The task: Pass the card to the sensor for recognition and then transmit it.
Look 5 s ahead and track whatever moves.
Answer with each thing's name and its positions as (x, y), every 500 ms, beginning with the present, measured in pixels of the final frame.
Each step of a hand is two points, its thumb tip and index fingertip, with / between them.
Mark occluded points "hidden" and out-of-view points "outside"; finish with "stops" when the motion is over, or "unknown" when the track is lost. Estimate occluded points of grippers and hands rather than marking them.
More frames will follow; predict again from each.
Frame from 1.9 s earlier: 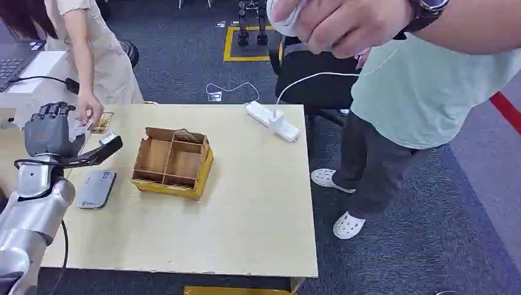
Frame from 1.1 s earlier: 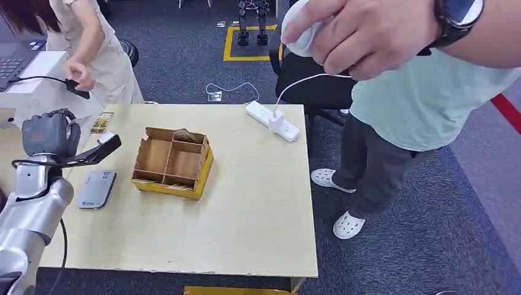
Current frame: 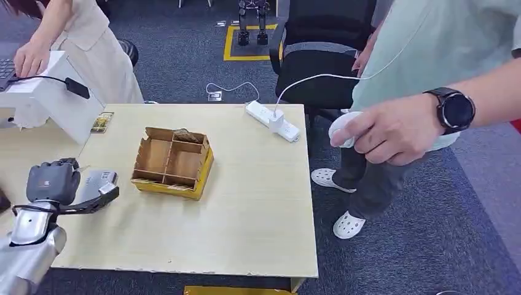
pale printed card: (80, 169) hidden hidden hidden (69, 93) (68, 77) hidden hidden hidden hidden hidden
white handheld controller: (354, 132) (348, 148) (340, 96) (324, 31) hidden hidden hidden hidden hidden (380, 14) (352, 33)
robot hand: (78, 171)/(77, 164) (95, 192)/(93, 184) (103, 200)/(100, 192) (94, 168)/(90, 159) (75, 111)/(70, 102) (70, 83)/(63, 71) (86, 89)/(64, 51) (88, 118)/(80, 71) (84, 151)/(99, 101) (108, 183)/(133, 137) (153, 204)/(171, 165)
human hand (woman's) on the left: (16, 71)/(20, 77) (17, 70)/(20, 77) (18, 70)/(21, 77) (27, 68)/(31, 74) (55, 61)/(57, 68) (60, 61)/(72, 77) (57, 59)/(67, 71) (47, 60)/(55, 69) (34, 62)/(41, 70) (28, 65)/(35, 72) (30, 66)/(37, 74)
human hand with wristwatch on the right: (332, 142)/(356, 147) (328, 158)/(349, 162) (314, 104)/(335, 119) (285, 36)/(302, 52) outside outside outside outside outside (349, 16)/(364, 28) (328, 38)/(345, 46)

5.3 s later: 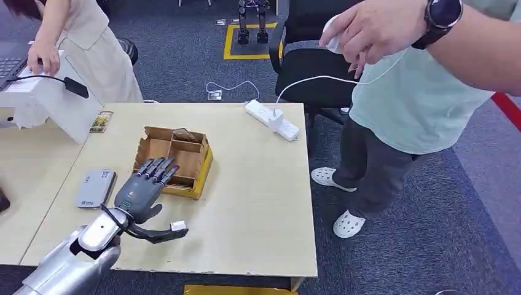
white handheld controller: (342, 35) (342, 40) (339, 52) (335, 63) (332, 75) (333, 75) (333, 71) (332, 67) (332, 69) (343, 62) (362, 38)
robot hand: (161, 206)/(178, 167) (156, 196)/(165, 155) (151, 195)/(158, 154) (145, 194)/(151, 153) (140, 192)/(143, 152) (135, 187)/(138, 163) (131, 183)/(134, 172) (132, 182)/(135, 171) (133, 180)/(133, 155) (133, 179)/(133, 143) (133, 186)/(137, 147)
human hand with wristwatch on the right: (321, 42)/(339, 48) (318, 50)/(338, 55) (317, 62)/(336, 67) (316, 74)/(335, 78) (315, 86)/(333, 90) (316, 86)/(334, 90) (316, 83)/(334, 87) (312, 79)/(332, 84) (310, 81)/(332, 86) (321, 72)/(341, 75) (336, 49)/(359, 50)

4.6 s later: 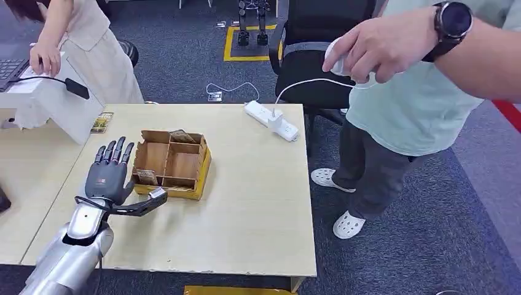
white handheld controller: (347, 60) (366, 33) (376, 19) (395, 12) (415, 8) (417, 12) (405, 20) (379, 23) (371, 35) (372, 40) (377, 34)
robot hand: (133, 179)/(133, 143) (133, 187)/(138, 147) (126, 197)/(135, 154) (116, 198)/(129, 154) (111, 206)/(130, 162) (124, 225)/(148, 183) (147, 240)/(171, 199) (171, 232)/(188, 191) (181, 227)/(194, 185) (173, 223)/(184, 182) (166, 219)/(175, 177)
human hand with wristwatch on the right: (324, 69)/(344, 72) (339, 44)/(362, 44) (346, 27)/(369, 27) (361, 19)/(384, 18) (379, 14)/(402, 15) (384, 17)/(406, 20) (378, 26)/(398, 29) (357, 29)/(377, 34) (350, 44)/(370, 46) (352, 51)/(374, 53) (357, 44)/(378, 47)

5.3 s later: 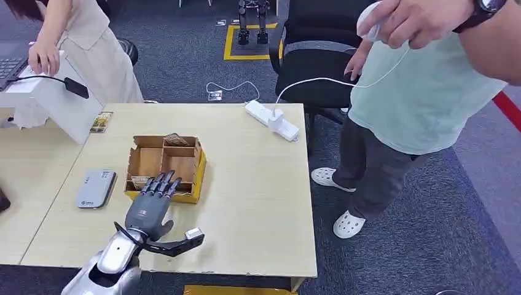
golden-brown printed card: (177, 193) (177, 193) (177, 193) (177, 193) (177, 193) (177, 193) (177, 193) (177, 193) (169, 184) (160, 175) (140, 149)
white handheld controller: (380, 23) (377, 15) (375, 16) (371, 20) (361, 34) (361, 38) (363, 40) (366, 42) hidden hidden hidden
robot hand: (172, 222)/(180, 178) (172, 214)/(177, 170) (172, 212)/(176, 168) (173, 206)/(173, 162) (173, 204)/(173, 159) (173, 203)/(173, 166) (173, 202)/(173, 174) (173, 201)/(173, 183) (163, 189)/(163, 174) (153, 178)/(153, 166) (134, 153)/(133, 142)
human hand (woman's) on the left: (30, 64)/(38, 73) (30, 64)/(38, 73) (30, 64)/(38, 73) (30, 64)/(38, 73) (30, 64)/(38, 73) (30, 64)/(38, 73) (30, 64)/(38, 73) (30, 64)/(38, 73) (30, 64)/(38, 73) (31, 64)/(38, 73) (45, 66)/(53, 77)
human hand with wristwatch on the right: (359, 33)/(380, 37) (357, 20)/(378, 31) (356, 21)/(376, 33) (351, 27)/(372, 37) (341, 43)/(362, 50) (343, 48)/(362, 54) (347, 50)/(366, 56) (352, 52)/(369, 58) outside outside outside

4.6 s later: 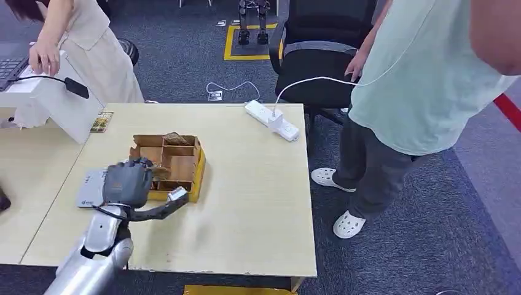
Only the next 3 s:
golden-brown printed card: (159, 173) (135, 143) (112, 113) (93, 86) (95, 67) (97, 48) (99, 37)
robot hand: (151, 175)/(151, 165) (130, 147)/(128, 136) (109, 119)/(105, 108) (92, 97)/(84, 82) (90, 96)/(69, 67) (88, 94)/(54, 51) (87, 94)/(46, 42)
human hand (woman's) on the left: (31, 64)/(38, 73) (48, 67)/(57, 77) (66, 70)/(76, 81) (82, 69)/(91, 82) (90, 55)/(93, 66) (99, 40)/(94, 50) (104, 32)/(94, 41)

